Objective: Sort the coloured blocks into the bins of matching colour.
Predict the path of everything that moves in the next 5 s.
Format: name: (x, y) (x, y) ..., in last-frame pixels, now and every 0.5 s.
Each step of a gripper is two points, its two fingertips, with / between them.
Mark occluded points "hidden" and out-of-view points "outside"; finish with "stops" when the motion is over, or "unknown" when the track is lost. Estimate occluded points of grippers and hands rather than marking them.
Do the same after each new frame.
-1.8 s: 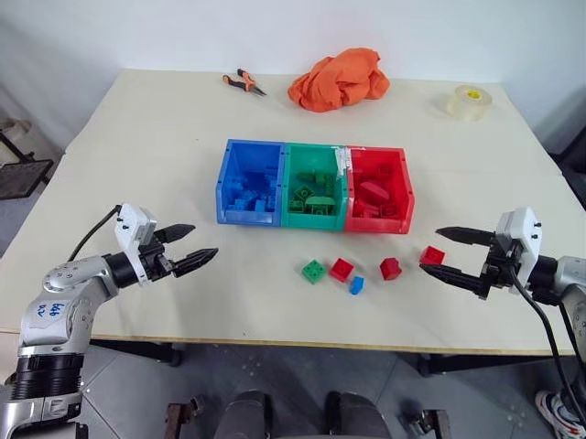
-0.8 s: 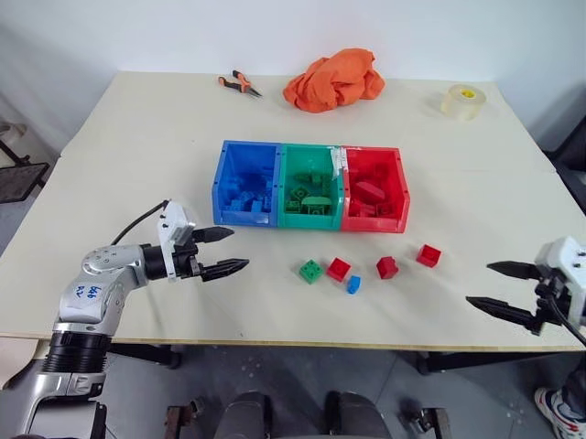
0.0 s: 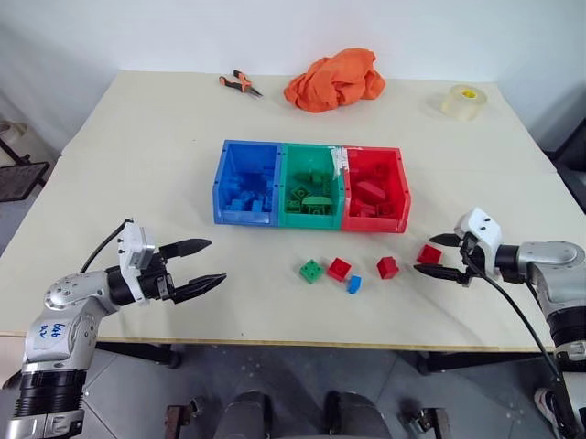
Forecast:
red square block: (429, 256) (428, 243) (383, 181) (380, 177) stops
red studded block: (387, 268) (385, 267) (385, 267) (385, 267) (385, 267) (389, 268) (390, 266) (386, 191) (374, 188) (370, 194) (370, 196)
left gripper: (212, 241)/(227, 274) (211, 233)/(225, 267) (215, 235)/(231, 268) (216, 236)/(231, 270) (216, 234)/(230, 268) (219, 234)/(233, 269) (217, 237)/(233, 272) (218, 234)/(233, 269) (219, 236)/(235, 272) (223, 233)/(236, 268) (228, 230)/(239, 266)
right gripper: (428, 240)/(413, 266) (430, 235)/(415, 251) (389, 175)/(369, 192) (424, 231)/(408, 257) (450, 271)/(435, 305) (386, 253)/(374, 284) (388, 256)/(375, 277) (389, 185)/(368, 203) (378, 167)/(357, 196) (421, 225)/(404, 261) (414, 264)/(403, 303)

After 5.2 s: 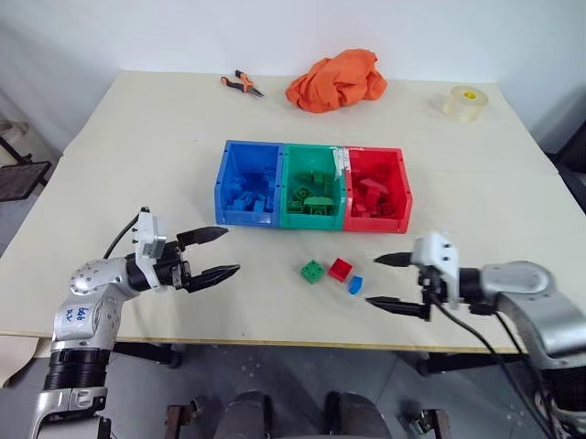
red square block: (381, 174) (381, 174) (381, 174) (374, 173) (367, 173) (369, 173) (372, 173) (374, 173) (375, 174) (374, 174) hidden
small blue block: (355, 284) (356, 284) (365, 259) (300, 226) (235, 193) (242, 192) stops
red square block: (340, 270) (341, 271) (337, 272) (332, 271) (328, 271) (329, 271) (331, 271) (333, 271) (335, 272) (355, 234) (370, 179)
left gripper: (229, 230)/(241, 266) (221, 239)/(237, 274) (223, 234)/(240, 270) (220, 232)/(236, 268) (216, 230)/(233, 265) (218, 230)/(234, 264) (222, 230)/(236, 264) (221, 235)/(236, 270) (219, 239)/(235, 274) (218, 243)/(232, 280) (233, 249)/(237, 295)
right gripper: (373, 260)/(364, 299) (351, 271)/(346, 295) (366, 252)/(356, 268) (301, 202)/(288, 220) (236, 152)/(220, 173) (310, 198)/(296, 231) (398, 271)/(393, 308) (361, 257)/(354, 293) (331, 256)/(326, 288) (349, 221)/(340, 247) (373, 168)/(352, 197)

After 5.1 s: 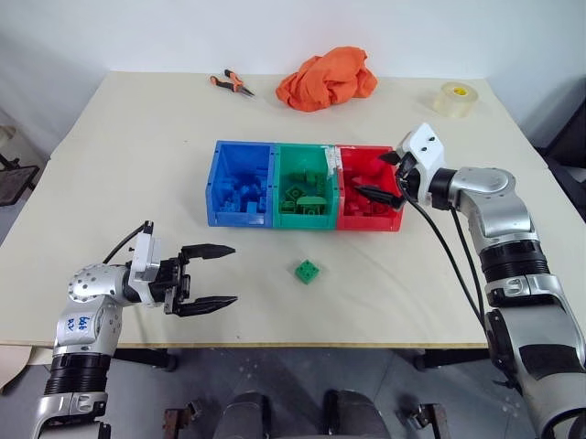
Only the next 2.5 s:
green square block: (307, 272) (308, 271) (307, 271) (309, 272) (309, 260) (317, 177)
left gripper: (236, 251)/(238, 298) (239, 251)/(240, 297) (236, 252)/(237, 298) (236, 256)/(237, 304) (231, 262)/(235, 309) (227, 256)/(233, 303)
right gripper: (378, 156)/(353, 187) (393, 191)/(374, 228) (404, 252)/(394, 292) (328, 253)/(324, 291) (297, 247)/(296, 278) (313, 164)/(301, 189)

